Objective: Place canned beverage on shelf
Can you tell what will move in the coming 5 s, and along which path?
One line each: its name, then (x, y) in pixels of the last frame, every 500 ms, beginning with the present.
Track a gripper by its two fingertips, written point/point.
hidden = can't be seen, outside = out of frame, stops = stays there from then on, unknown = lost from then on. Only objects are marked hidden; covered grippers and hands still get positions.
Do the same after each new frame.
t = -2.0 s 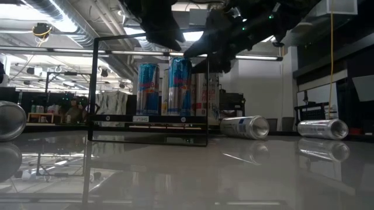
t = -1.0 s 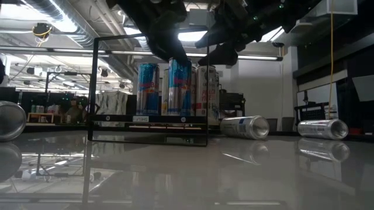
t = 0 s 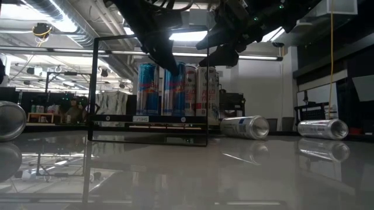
robot's left gripper: (173, 73)/(177, 75) (173, 67)/(176, 68) (171, 49)/(175, 47) stops
robot's right gripper: (197, 49)/(200, 65) (209, 48)/(212, 64) (248, 65)/(261, 73) (285, 97)/(305, 94) (289, 111)/(308, 106) (294, 120)/(314, 114) (301, 124)/(317, 117) (299, 120)/(314, 114) (296, 113)/(311, 107) (298, 108)/(311, 100) (295, 112)/(303, 105)

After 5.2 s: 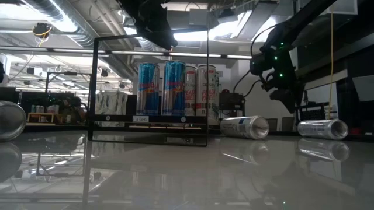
white Celsius Peach Vibe can: (323, 130) (323, 130) (323, 130) (321, 129) (310, 129) (291, 129) (277, 128) (279, 128) (280, 128) (281, 128) (282, 125)
robot's right gripper: (292, 112)/(298, 105) (306, 117)/(306, 109) (313, 119)/(310, 110) (314, 120)/(311, 112) (290, 115)/(292, 110) (261, 122)/(273, 120) (258, 127)/(270, 125) (259, 127)/(271, 125) (257, 129)/(272, 125) (265, 135)/(279, 131) (265, 134)/(274, 132)

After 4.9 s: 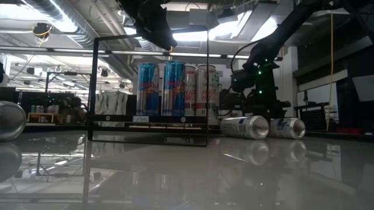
white Celsius Peach Vibe can: (283, 128) (277, 105) (268, 65) (265, 31) (273, 47) (272, 61) (266, 70) (265, 65) (258, 56) (248, 45) (238, 35)
robot's left gripper: (170, 49)/(175, 46) (170, 49)/(175, 46) (172, 47)/(177, 44) (190, 25)/(194, 13) outside outside outside (222, 9)/outside (224, 7)/outside (219, 17)/outside (219, 16)/outside
robot's right gripper: (266, 135)/(275, 133) (267, 112)/(276, 112) (246, 54)/(251, 64) (255, 12)/(244, 29) (268, 34)/(250, 48) (265, 45)/(241, 55) (260, 56)/(237, 64) (259, 51)/(236, 65) (241, 34)/(222, 55) (243, 29)/(222, 50) (225, 8)/(207, 32)

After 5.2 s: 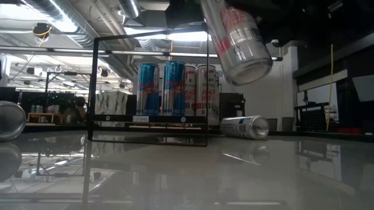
white Celsius Peach Vibe can: (234, 31) (241, 40) (239, 25) (241, 15) (241, 16) (247, 11) (238, 8) (210, 29) (202, 51) (201, 69) (201, 77)
robot's left gripper: (219, 17)/outside (211, 26)/outside (209, 27)/outside (208, 23)/outside (210, 14)/outside (212, 11)/outside outside (194, 22)/(197, 9) (191, 40)/(193, 30) (194, 58)/(197, 50) (194, 64)/(197, 57)
robot's right gripper: (221, 2)/(204, 27) (222, 19)/(206, 48) outside/(205, 34) outside/(204, 26) outside/(204, 28) outside/(213, 35) outside/(240, 6) (251, 10)/(245, 30) (242, 43)/(241, 53) (229, 79)/(232, 81) (219, 94)/(221, 91)

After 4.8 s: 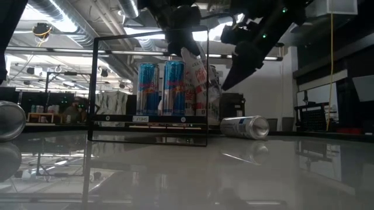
white Celsius Peach Vibe can: (201, 76) (200, 79) (199, 81) (200, 85) stops
robot's left gripper: (194, 62)/(197, 54) (194, 64)/(196, 57) (193, 65)/(196, 58) (195, 72)/(198, 65) (196, 71)/(199, 65) (196, 71)/(199, 65) (196, 71)/(200, 64) stops
robot's right gripper: (223, 90)/(225, 89) (216, 93)/(219, 91) (216, 99)/(219, 96) (216, 102)/(218, 98) stops

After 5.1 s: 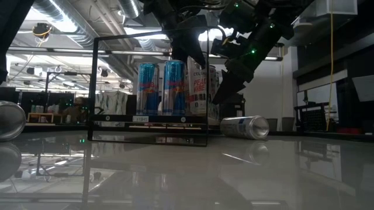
robot's left gripper: (198, 70)/(203, 64) (198, 70)/(203, 63) (197, 70)/(204, 61) (193, 55)/(199, 45) (148, 36)/(151, 17) (77, 18)/outside outside outside outside outside outside
robot's right gripper: (214, 103)/(216, 100) (214, 103)/(216, 100) (214, 103)/(216, 100) (222, 107)/(223, 103) (230, 91)/(230, 89) (231, 84)/(230, 83) (234, 81)/(230, 80) stops

